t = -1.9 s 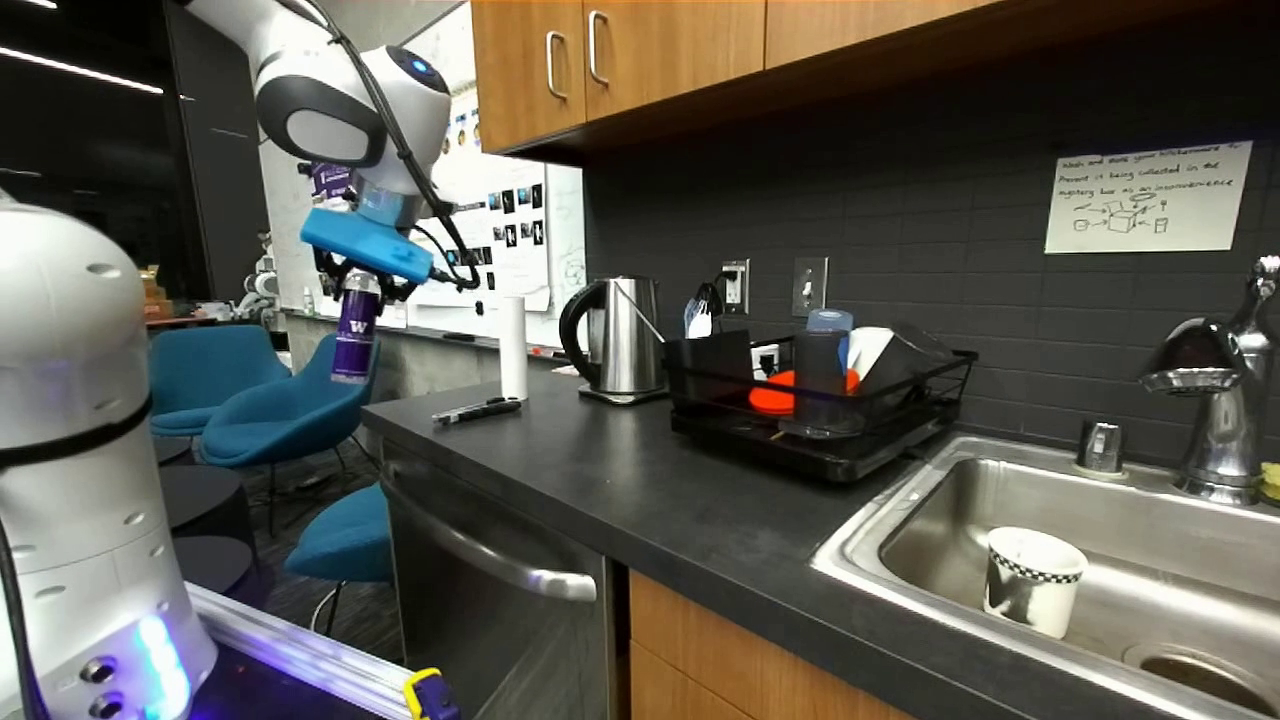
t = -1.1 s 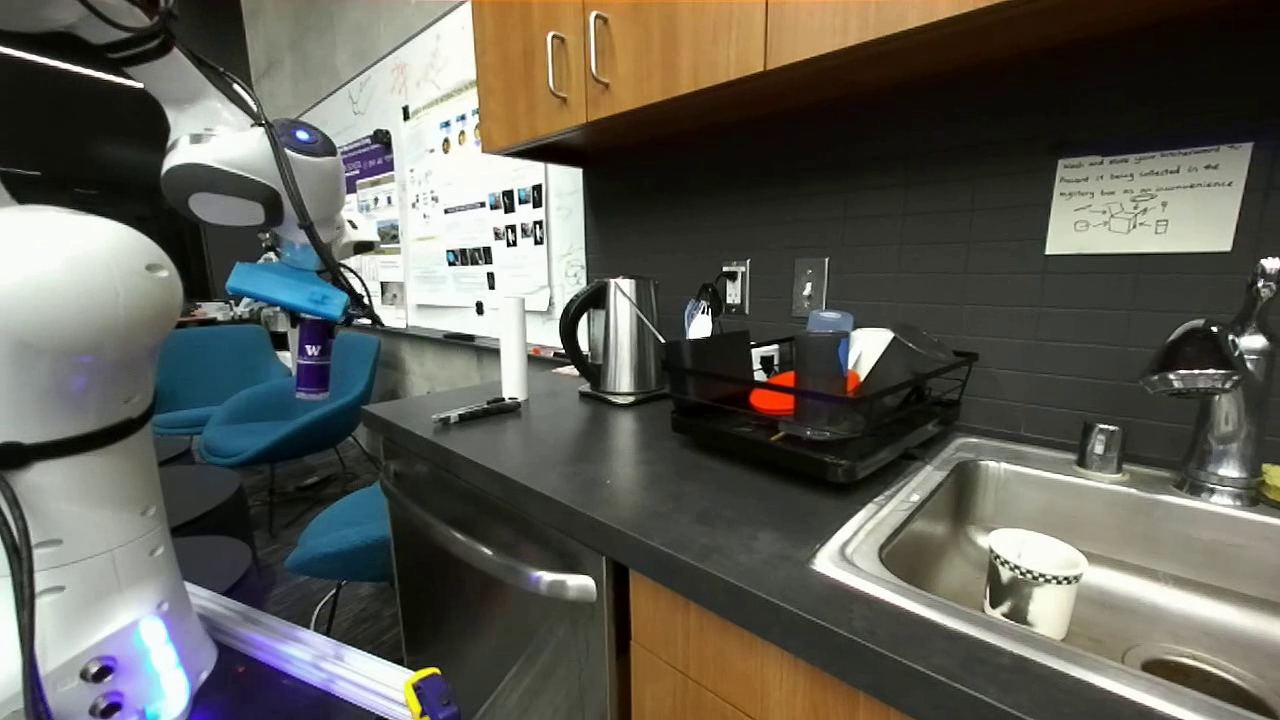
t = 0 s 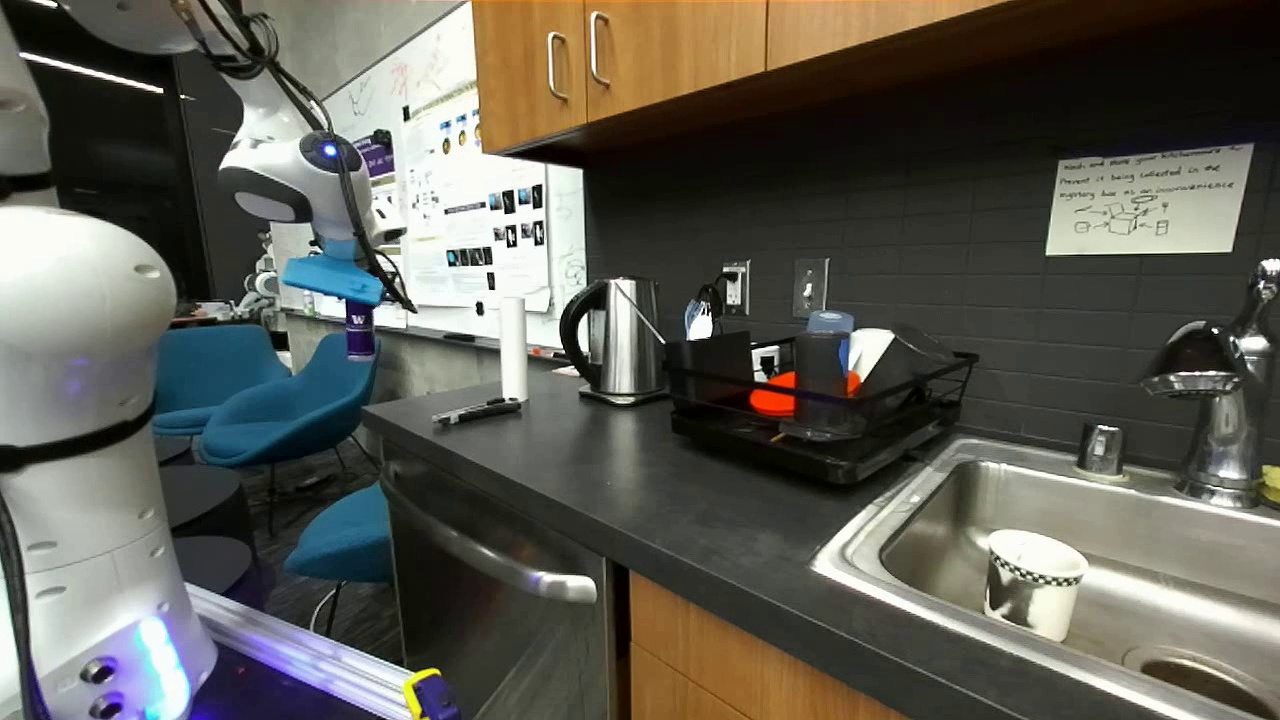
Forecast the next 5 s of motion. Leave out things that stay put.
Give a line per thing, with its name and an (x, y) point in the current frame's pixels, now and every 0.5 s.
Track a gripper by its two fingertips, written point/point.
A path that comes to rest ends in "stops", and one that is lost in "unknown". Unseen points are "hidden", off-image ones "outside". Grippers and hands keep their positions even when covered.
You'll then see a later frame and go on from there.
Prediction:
purple spray bottle: (358, 316) (380, 309) (412, 326) (445, 345) (464, 354) (470, 355) stops
gripper: (372, 305)/(343, 298) (391, 297)/(363, 296) (444, 317)/(419, 319) (475, 351)/(452, 353) (465, 368)/(443, 365) (479, 364)/(460, 362) (493, 377)/(462, 374) (479, 388)/(440, 384) (448, 393)/(406, 387) (448, 407)/(404, 401) (409, 408)/(361, 400)

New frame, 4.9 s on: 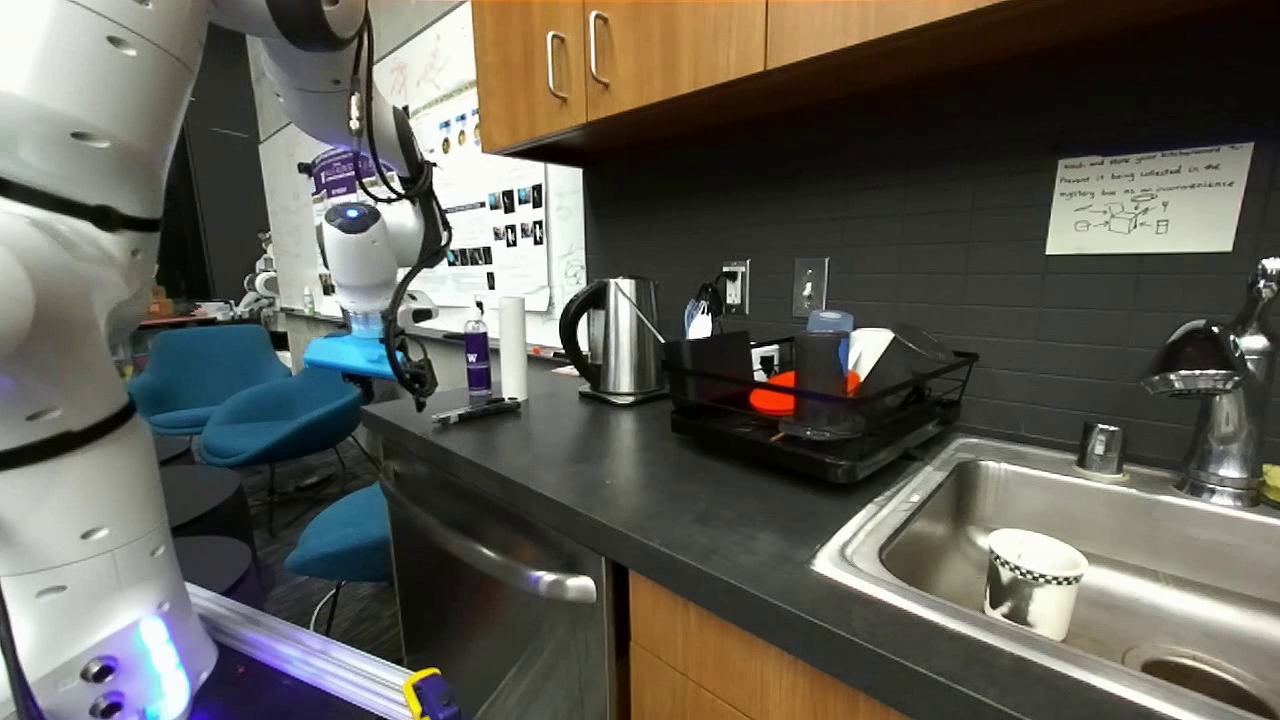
gripper: (420, 409)/(372, 401) (393, 410)/(342, 400) (382, 406)/(329, 396) (365, 373)/(308, 367) (331, 352)/(270, 352) (328, 350)/(270, 341) (366, 358)/(320, 346) (397, 383)/(366, 366) (393, 398)/(372, 377) (380, 381)/(360, 356) (357, 365)/(324, 343)

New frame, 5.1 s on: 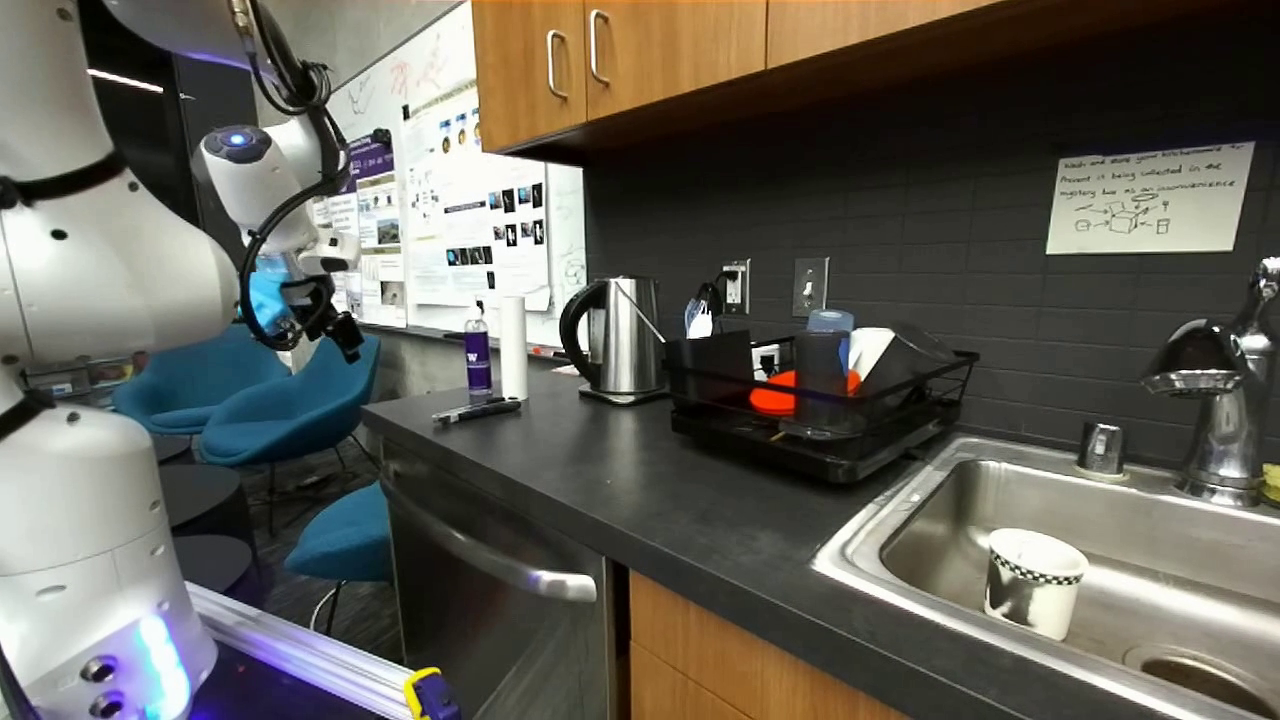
gripper: (353, 361)/(317, 341) (311, 317)/(258, 301) (301, 202)/(241, 183) (259, 104)/(188, 78) (306, 61)/(239, 28) (373, 89)/(320, 57) (440, 143)/(397, 119) (518, 177)/(479, 163) (590, 181)/(549, 184) (647, 196)/(604, 217) (693, 226)/(649, 260)

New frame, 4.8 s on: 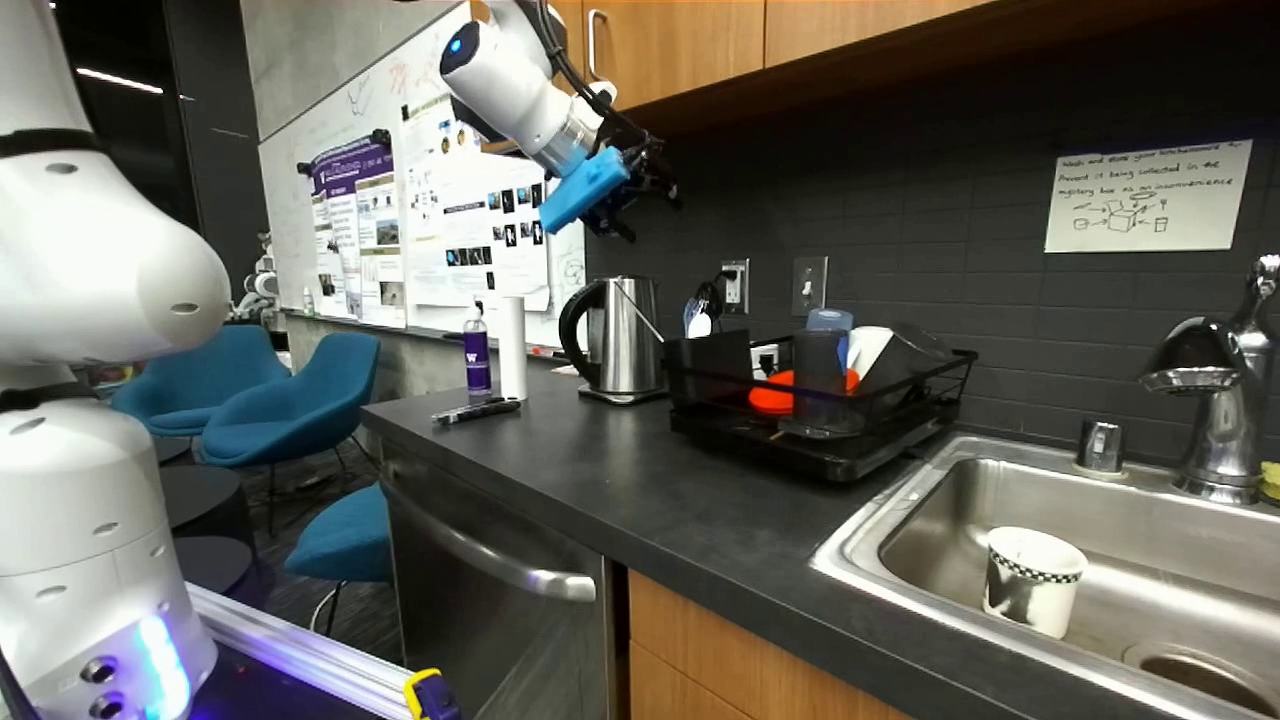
gripper: (679, 211)/(635, 240) (687, 273)/(641, 310) (583, 365)/(529, 391) (486, 387)/(430, 392) (504, 318)/(449, 329) (508, 236)/(459, 264) (537, 128)/(503, 178) (524, 102)/(513, 163) (498, 76)/(510, 136) (502, 75)/(520, 130) (502, 75)/(520, 130)

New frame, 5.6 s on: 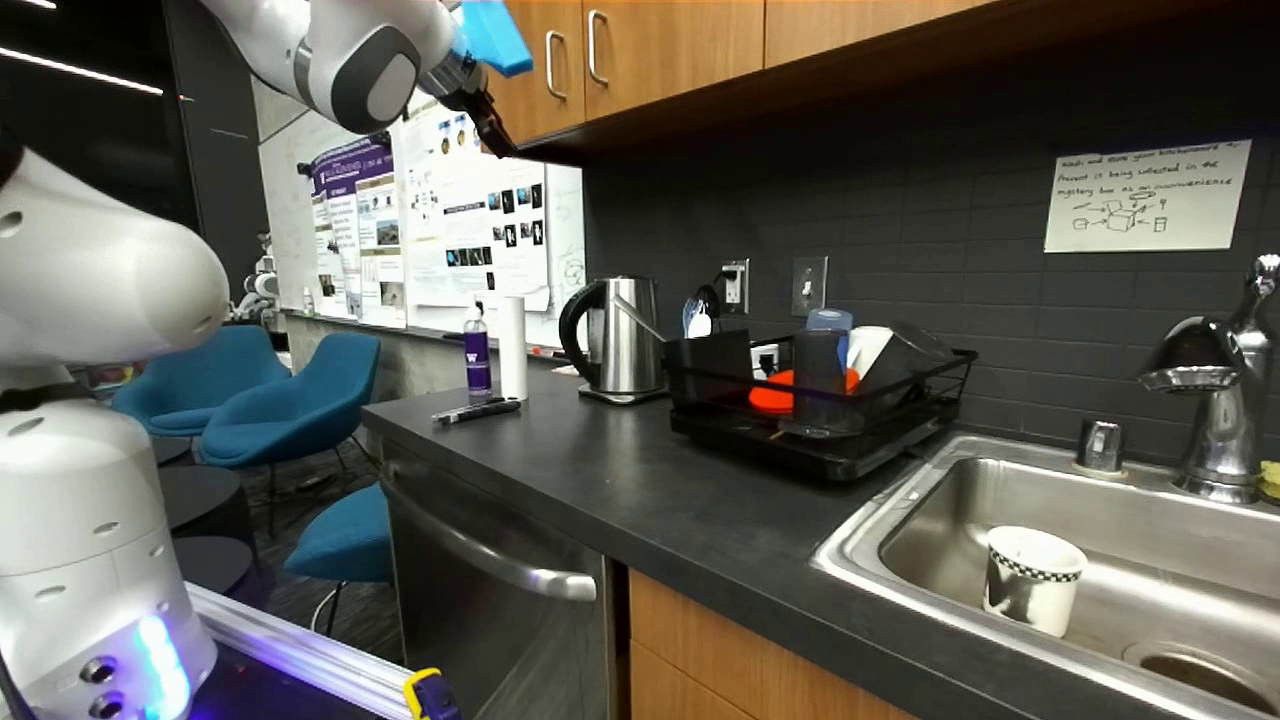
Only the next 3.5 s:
gripper: (492, 109)/(515, 154) (524, 150)/(555, 174) (499, 146)/(532, 161) (457, 144)/(483, 167) (434, 148)/(460, 172) (419, 148)/(445, 166) (417, 166)/(443, 179) (412, 217)/(438, 227)

